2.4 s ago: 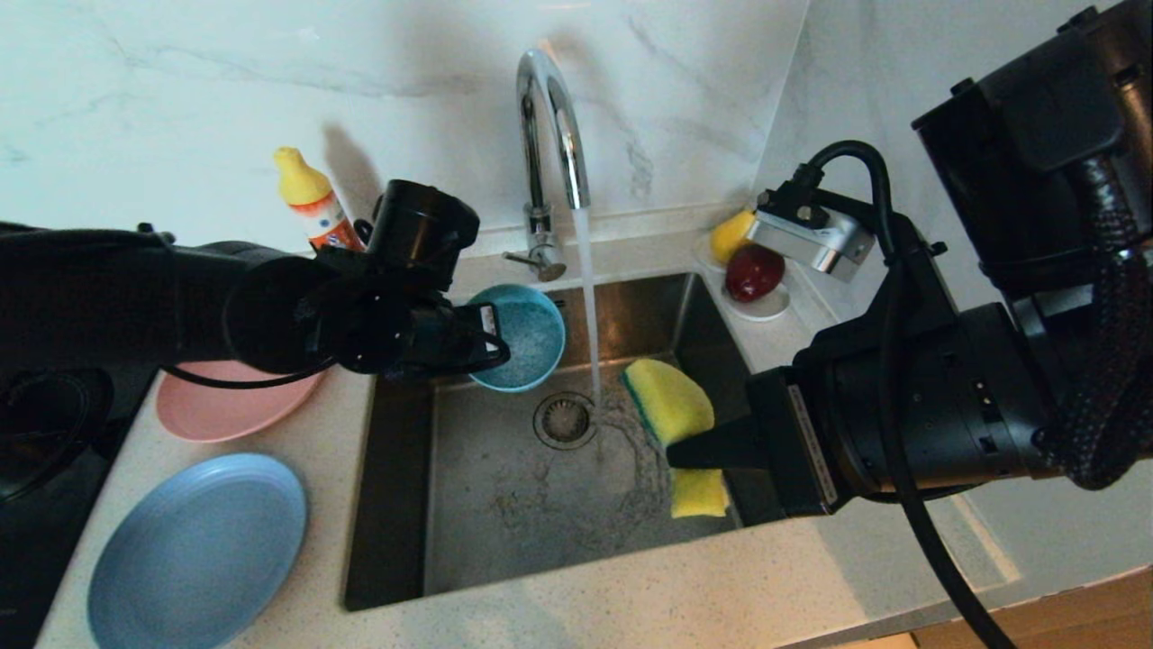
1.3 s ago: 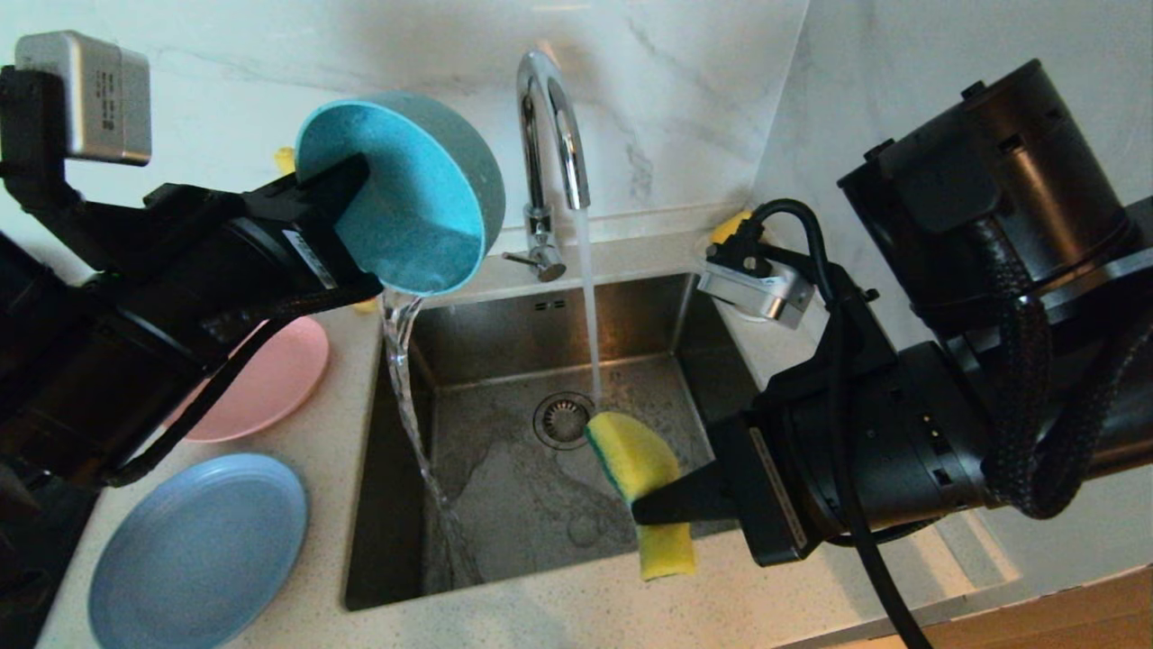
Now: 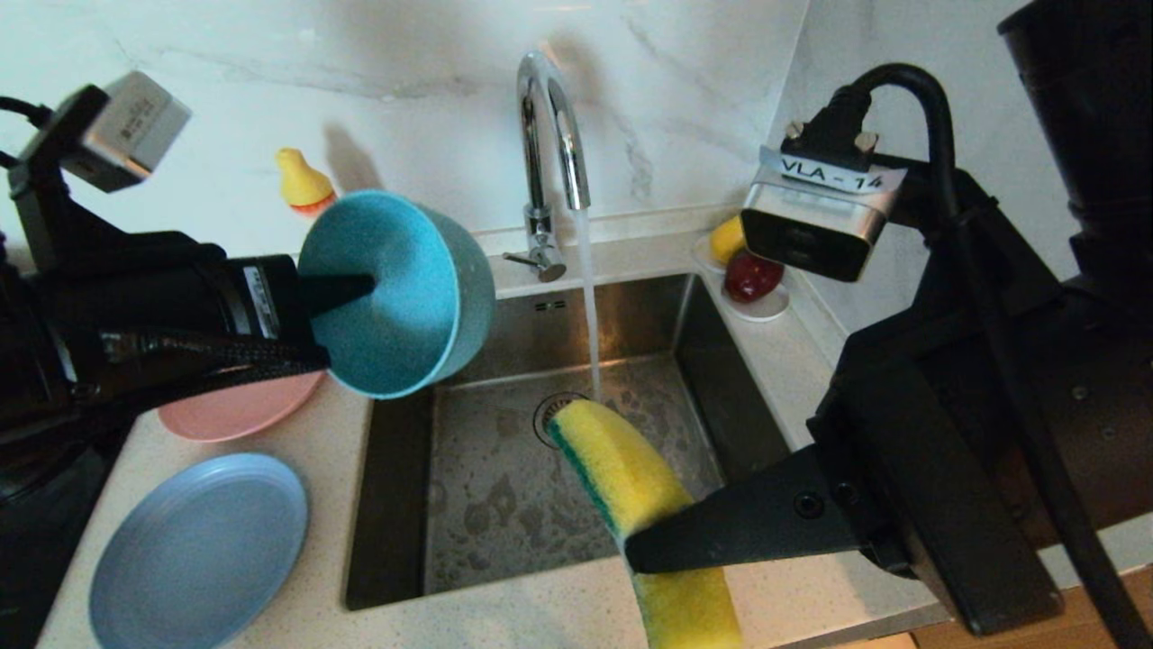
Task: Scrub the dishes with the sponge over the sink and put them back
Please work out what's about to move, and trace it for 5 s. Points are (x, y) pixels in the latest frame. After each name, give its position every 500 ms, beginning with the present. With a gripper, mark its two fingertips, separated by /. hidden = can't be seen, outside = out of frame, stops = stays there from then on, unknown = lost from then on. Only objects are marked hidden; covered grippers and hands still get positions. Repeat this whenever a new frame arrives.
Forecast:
teal bowl: (396, 294) (433, 330) (469, 366) (502, 401) (501, 413) (514, 427) (522, 440) (515, 446) (513, 447) (519, 429) (520, 423)
yellow and green sponge: (652, 534) (603, 528) (554, 523) (511, 515) (537, 478) (532, 459) (525, 440) (522, 426) (536, 427) (550, 448) (525, 483)
robot's left gripper: (361, 285)/(363, 285) (418, 387)/(421, 388) (446, 371)/(449, 371) (456, 382)/(459, 382) (452, 386)/(455, 386) (467, 386)/(470, 386) (480, 399)/(483, 400) (470, 413)/(473, 414) (468, 409)/(471, 410) (471, 391)/(474, 392) (473, 387)/(476, 388)
robot's right gripper: (639, 539)/(641, 538) (575, 570)/(577, 569) (498, 567)/(502, 567) (506, 519)/(509, 520) (532, 476)/(535, 476) (524, 450)/(527, 451) (518, 440)/(520, 441) (521, 413)/(523, 414) (533, 416)/(535, 417) (547, 444)/(549, 445) (516, 487)/(518, 488)

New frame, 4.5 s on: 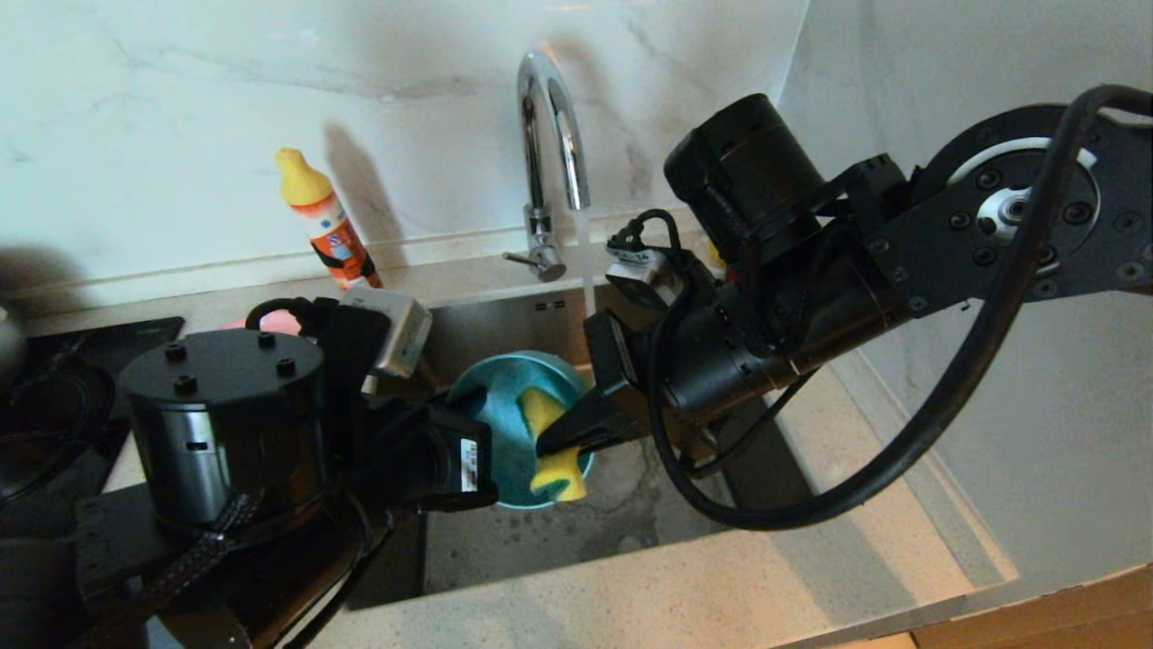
teal bowl: (519, 429) (520, 424) (522, 417) (522, 417) (521, 424) (521, 430) (524, 438) (528, 445) (531, 452) (530, 427) (529, 422)
yellow and green sponge: (551, 445) (527, 480) (515, 496) (527, 479) (540, 449) (554, 419) (561, 423) (568, 430) (575, 436) (563, 451) (535, 478)
robot's left gripper: (471, 392)/(474, 393) (473, 388)/(476, 389) (474, 383)/(477, 384) (471, 376)/(474, 377) (473, 376)/(476, 376) (474, 392)/(477, 393) (486, 412)/(489, 413) (485, 418)/(488, 419) (485, 404)/(488, 404) (483, 380)/(485, 381) (483, 378)/(486, 379)
robot's right gripper: (547, 442)/(549, 443) (519, 484)/(521, 485) (497, 513)/(499, 514) (533, 481)/(535, 482) (559, 434)/(561, 435) (550, 406)/(552, 407) (527, 427)/(528, 427) (540, 424)/(542, 424) (575, 430)/(576, 431) (562, 450)/(564, 451) (511, 488)/(513, 489)

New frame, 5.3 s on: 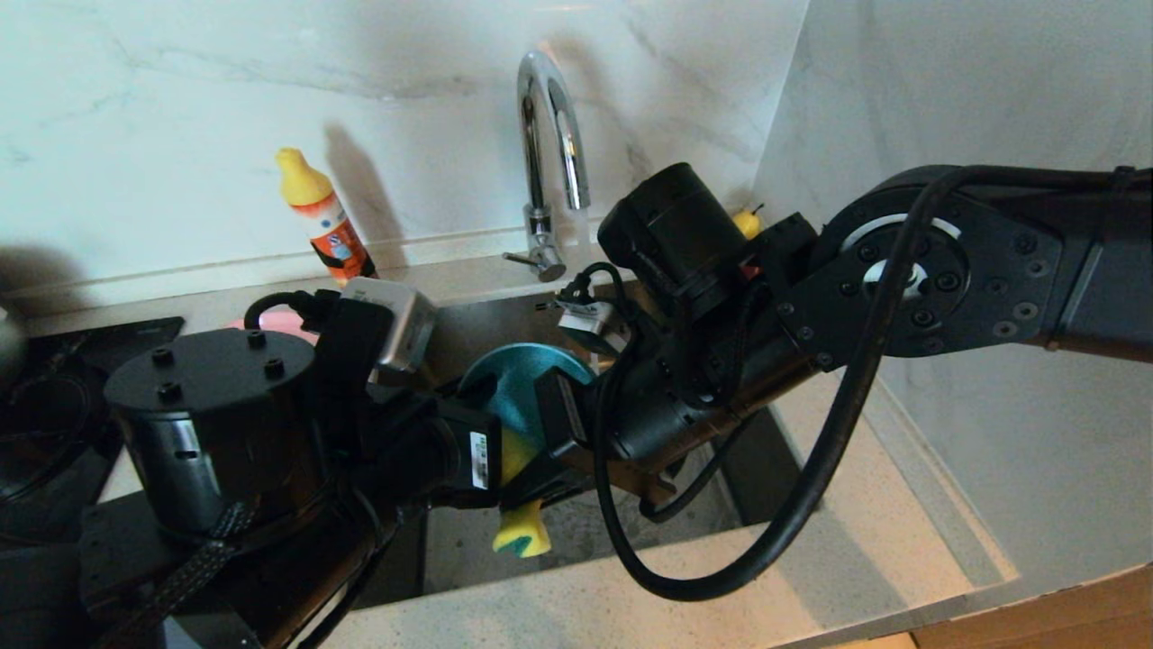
teal bowl: (528, 420) (524, 411) (524, 407) (514, 418) (504, 428) (518, 410) (535, 388) (552, 366) (563, 360) stops
yellow and green sponge: (519, 492) (547, 480) (591, 425) (632, 389) (674, 353) (688, 360) (699, 373) (709, 387) stops
robot's left gripper: (482, 379)/(485, 380) (474, 369)/(477, 370) (473, 368)/(476, 368) (471, 372)/(474, 372) (456, 386)/(459, 386) (463, 437)/(465, 438) (494, 403)/(496, 402) (509, 379)/(511, 378) (523, 371)/(525, 370) stops
robot's right gripper: (509, 497)/(511, 497) (547, 488)/(549, 489) (596, 426)/(598, 428) (633, 381)/(635, 382) (671, 349)/(673, 351) (701, 365)/(703, 366) (704, 372)/(706, 374) (705, 389)/(707, 390) stops

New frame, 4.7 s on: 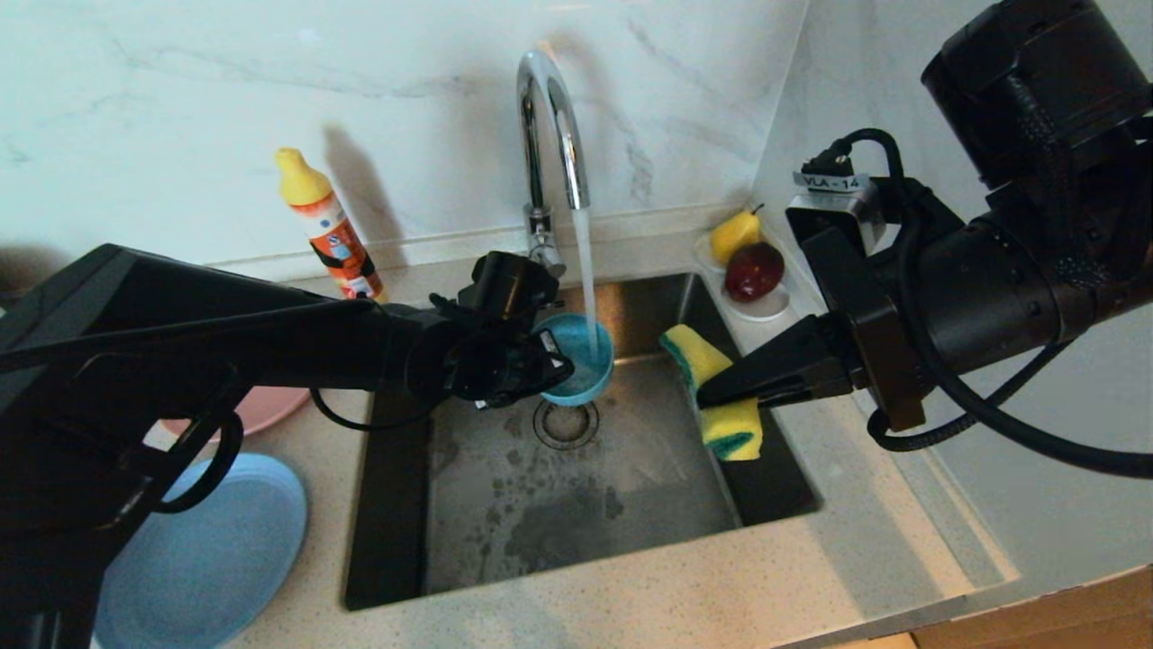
teal bowl: (568, 359) (565, 361) (547, 360) (499, 328) (450, 244) (401, 165) (347, 110) (334, 131) (326, 247) (265, 284) (189, 301)
yellow and green sponge: (715, 391) (715, 396) (711, 401) (710, 404) (714, 412) (716, 417) (718, 418) (724, 415) (731, 413) (737, 425) (740, 437)
robot's left gripper: (527, 371)/(529, 370) (527, 372)/(529, 371) (502, 373)/(504, 373) (450, 331)/(452, 331) (401, 231)/(403, 230) (354, 149)/(357, 149) (285, 84)/(289, 84) (279, 92)/(282, 92) (311, 249)/(314, 249) (216, 321)/(220, 321) (142, 306)/(145, 305)
robot's right gripper: (710, 394)/(712, 395) (711, 397)/(712, 399) (708, 404)/(709, 405) (706, 407)/(707, 409) (709, 418)/(711, 420) (710, 421)/(711, 422) (710, 419)/(711, 420) (719, 417)/(721, 418) (728, 412)/(729, 414) (730, 431)/(732, 433) (736, 436)/(738, 437)

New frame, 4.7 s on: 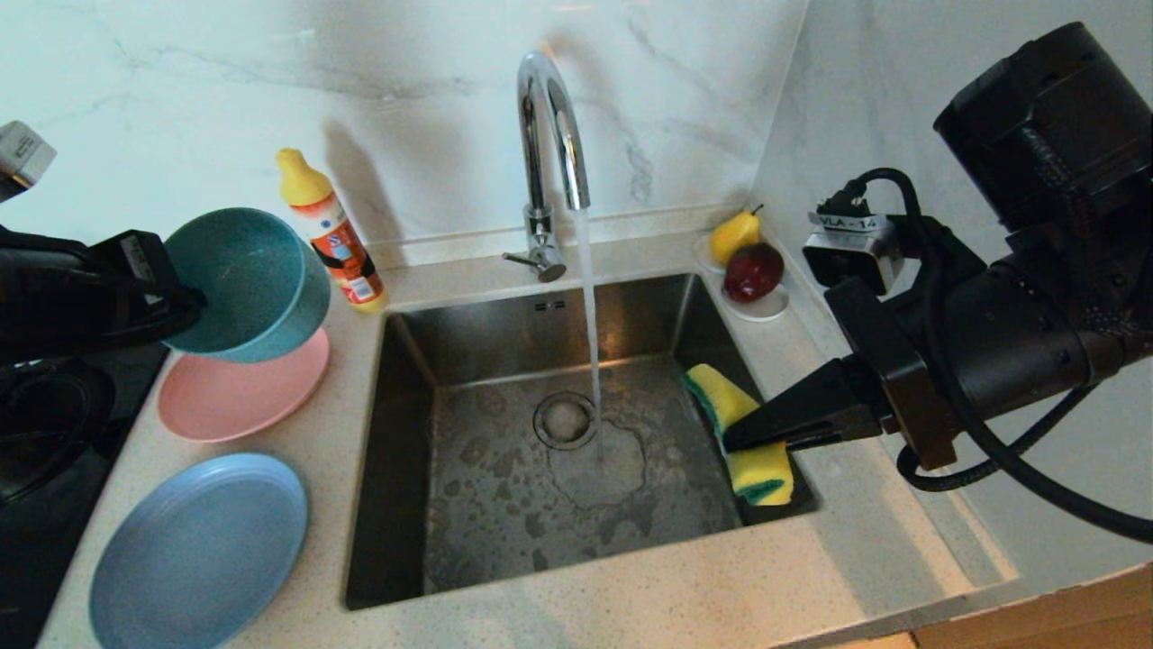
teal bowl: (241, 285) (143, 314) (44, 344) (5, 393) (0, 425) (0, 449) (0, 463) stops
robot's left gripper: (191, 304)/(194, 302) (72, 321)/(75, 319) outside outside outside outside outside outside outside outside (32, 407)/(84, 386)

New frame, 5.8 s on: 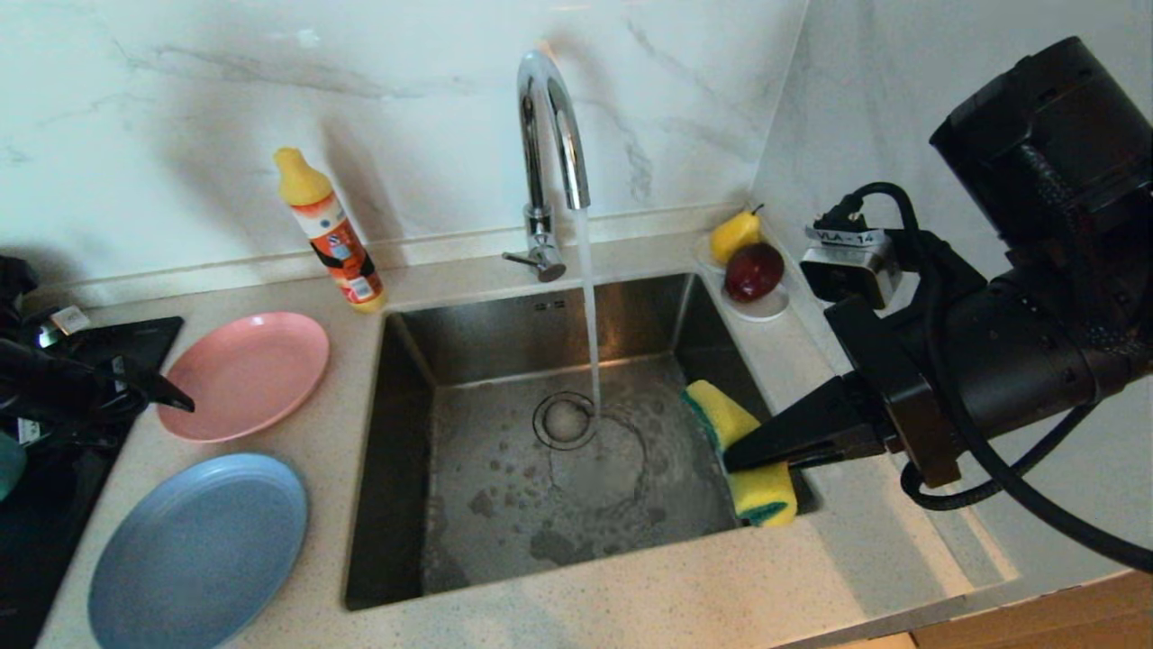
yellow and green sponge: (742, 452) (743, 457) (744, 462) (748, 466) (756, 459) (758, 458) (758, 457) (758, 454) (757, 456) (765, 459) (767, 458)
pink plate: (243, 377) (243, 377) (243, 377) (243, 377) (243, 377) (258, 370) (257, 358) (203, 327) (133, 250) (110, 162) (182, 128)
robot's left gripper: (109, 443)/(188, 405) (136, 436)/(209, 388) (155, 436)/(221, 382) (157, 425)/(222, 373) (167, 423)/(226, 376) (193, 404)/(200, 399) (190, 398)/(191, 397) (112, 365)/(113, 364) (41, 300)/(42, 299) outside (96, 193)/(97, 192)
robot's right gripper: (737, 456)/(739, 457) (737, 461)/(739, 462) (739, 465)/(741, 467) (744, 470)/(745, 471) (751, 462)/(753, 463) (754, 462)/(755, 464) (755, 461)/(756, 462) (753, 459)/(754, 460) (752, 459)/(754, 460) (760, 464)/(761, 465) (764, 461)/(765, 462)

